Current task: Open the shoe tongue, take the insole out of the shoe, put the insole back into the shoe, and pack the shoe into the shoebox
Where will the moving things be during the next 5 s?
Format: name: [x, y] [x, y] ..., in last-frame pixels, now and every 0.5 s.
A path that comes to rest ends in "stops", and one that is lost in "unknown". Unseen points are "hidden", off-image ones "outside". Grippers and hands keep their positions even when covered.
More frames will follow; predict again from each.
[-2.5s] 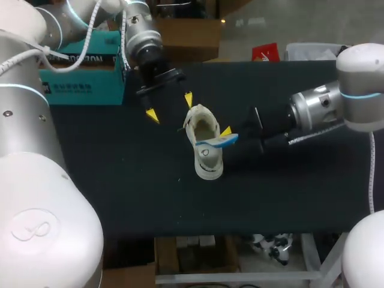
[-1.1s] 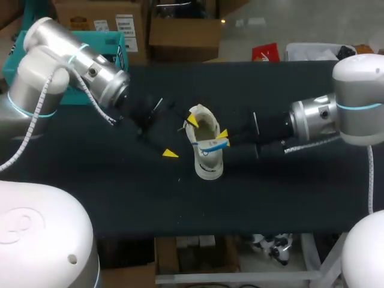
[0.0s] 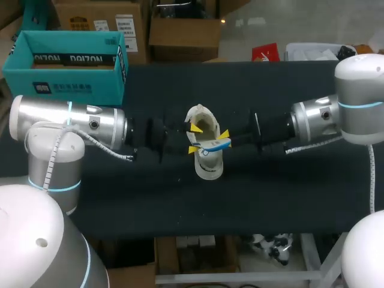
robot's right gripper: [222, 142] [222, 143] [223, 143] [225, 143] [223, 138] [221, 144] [218, 147] [217, 145] stops

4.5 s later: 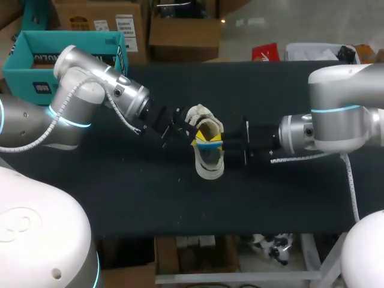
robot's left gripper: [201, 140] [197, 141] [200, 143] [198, 144] [198, 144] [198, 142] [201, 145] [203, 146] [202, 145] [201, 145] [204, 147]

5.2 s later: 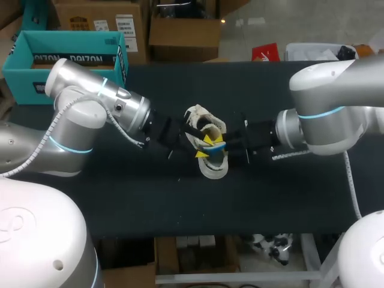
robot's left gripper: [207, 147] [206, 146] [206, 147] [205, 145] [201, 144] [184, 131] [172, 126] [163, 126] [152, 129] [154, 129] [155, 134]
robot's right gripper: [219, 146] [219, 148] [222, 151] [220, 147] [221, 152] [221, 156] [223, 154] [215, 153] [213, 162] [219, 155] [237, 143]

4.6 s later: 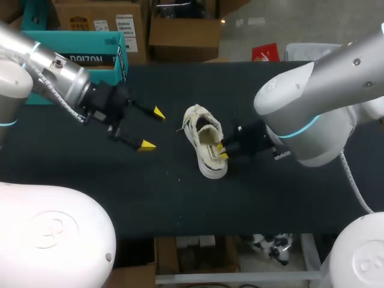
robot's left gripper: [155, 130] [155, 134] [165, 133] [170, 132] [174, 134] [178, 136] [181, 137] [187, 141] [191, 135] [193, 133] [197, 132]
robot's right gripper: [222, 152] [240, 142] [246, 135] [255, 131] [268, 129] [275, 129] [277, 126] [281, 124] [286, 129] [287, 129] [290, 127]

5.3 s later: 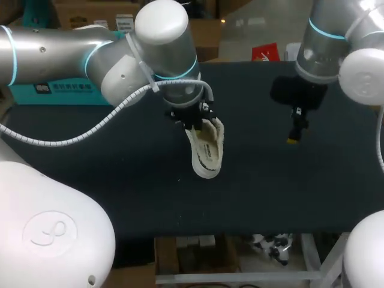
white and black sneaker: [204, 139] [190, 112] [155, 74] [110, 35] [84, 32] [61, 29] [59, 39] [65, 52] [69, 60] [71, 65] [72, 67]
white and blue insole: [205, 144] [188, 117] [151, 78] [105, 39] [78, 35] [56, 31] [55, 41] [61, 54] hidden hidden hidden
robot's left gripper: [195, 128] [184, 113] [146, 55] [93, 19] [68, 18] [46, 11] [47, 23] [57, 38] [64, 51] [68, 54] [72, 42]

